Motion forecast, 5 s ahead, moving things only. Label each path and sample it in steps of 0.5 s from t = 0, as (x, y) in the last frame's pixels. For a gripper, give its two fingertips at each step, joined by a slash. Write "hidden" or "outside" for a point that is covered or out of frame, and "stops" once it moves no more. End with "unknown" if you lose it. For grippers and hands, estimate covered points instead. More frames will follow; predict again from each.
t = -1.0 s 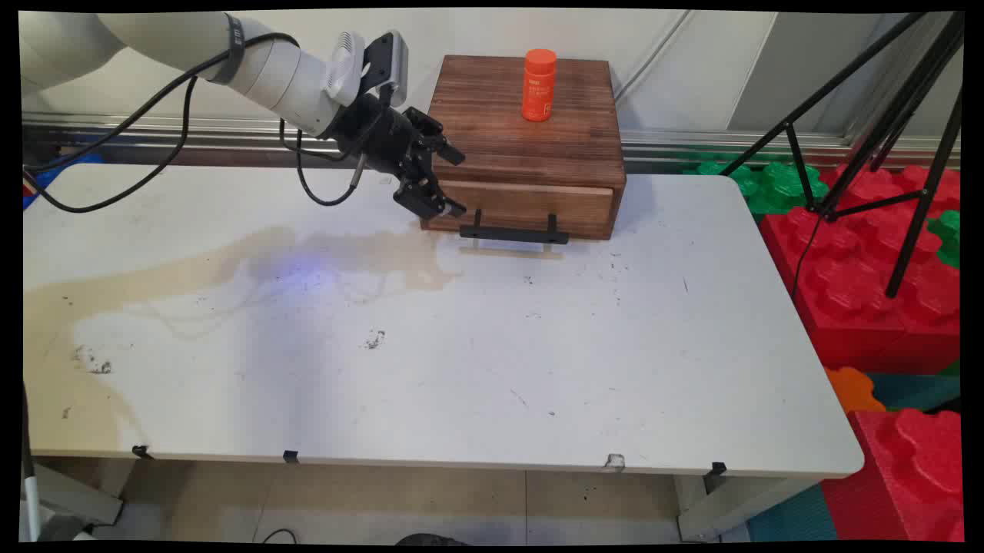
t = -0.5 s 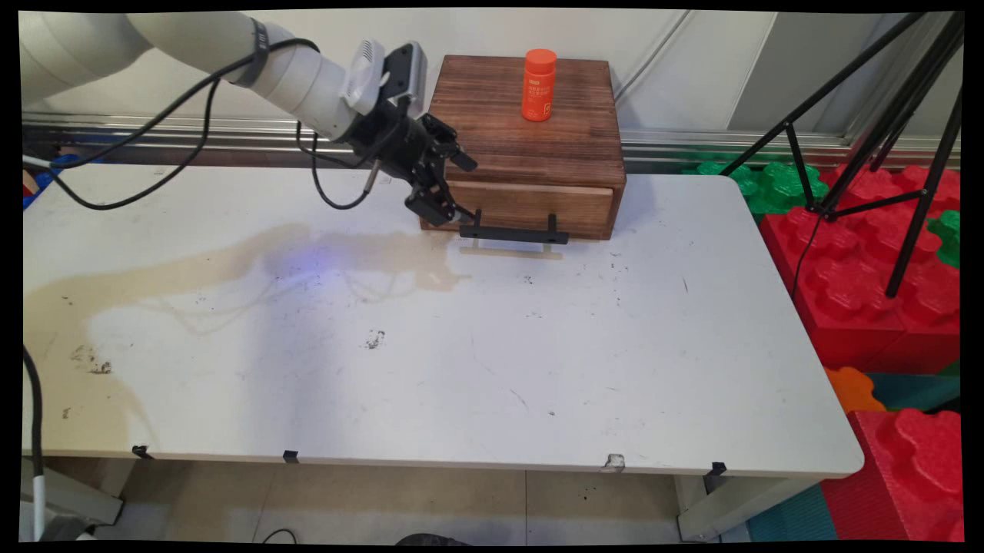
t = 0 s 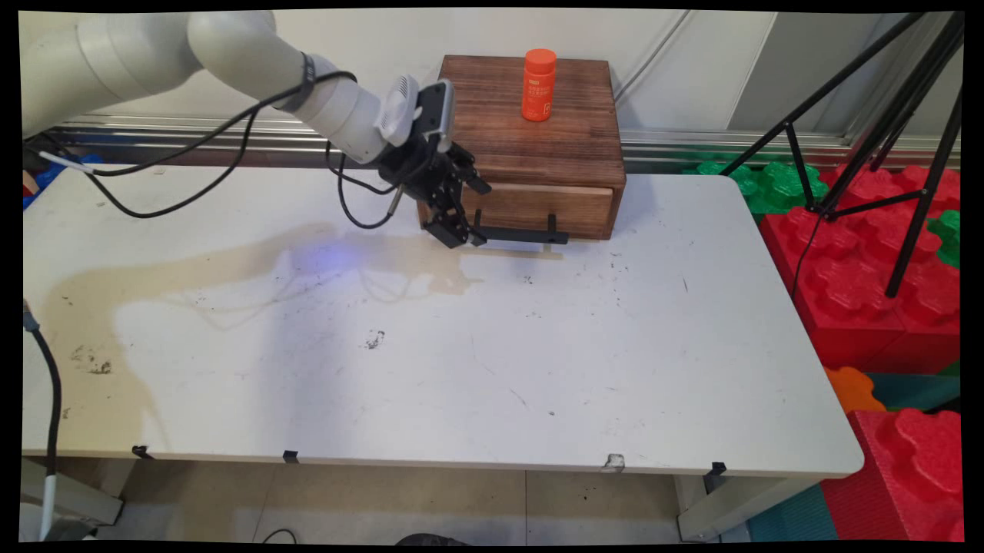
wooden drawer with black handle: (521, 166) (521, 166) (521, 166) (521, 168) (521, 173) (521, 180) (521, 187) (521, 197) (521, 209) (520, 219) (520, 229)
blue tissue pack: hidden hidden hidden hidden hidden hidden hidden (506, 182) (504, 193) (503, 202) (503, 210)
orange and green snack packet: hidden hidden hidden hidden hidden hidden (534, 195) (533, 205) (532, 216) (532, 226) (532, 237)
black robot gripper: (489, 189)/(484, 241) (494, 204)/(489, 255) (495, 218)/(489, 269) (497, 227)/(489, 278) (497, 235)/(489, 286) (499, 245)/(491, 297) (501, 255)/(492, 309) (501, 268)/(492, 324) (501, 283)/(492, 340) (501, 294)/(490, 354) (501, 308)/(490, 369)

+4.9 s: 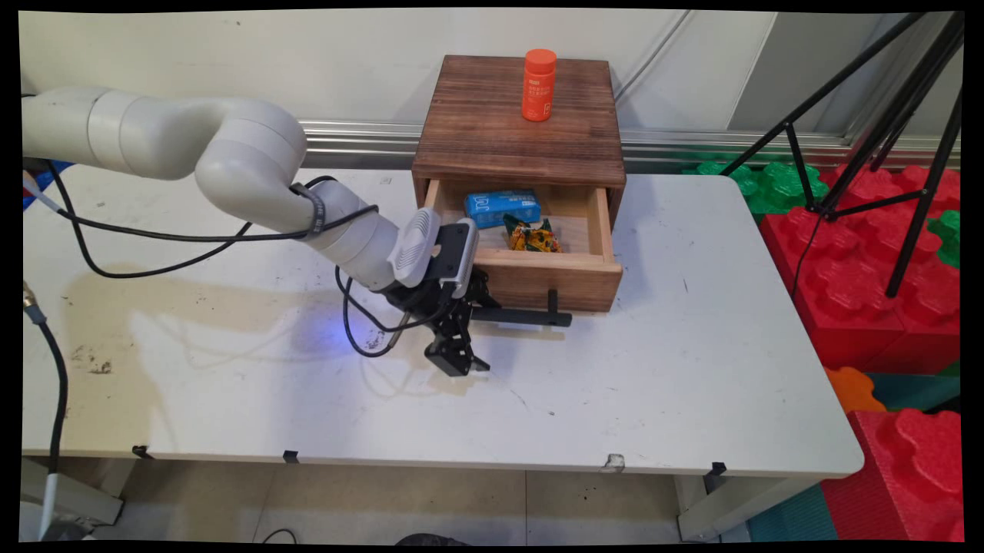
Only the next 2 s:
wooden drawer with black handle: (520, 227) (520, 238) (520, 248) (520, 255) (520, 262)
blue tissue pack: (503, 209) (501, 218) (501, 226) (500, 232) (500, 237)
orange and green snack packet: (532, 235) (532, 247) (532, 257) (532, 264) (532, 271)
black robot gripper: (501, 306)/(490, 367) (501, 320)/(489, 382) (500, 332)/(488, 396) (500, 340)/(489, 407) (501, 348)/(490, 416)

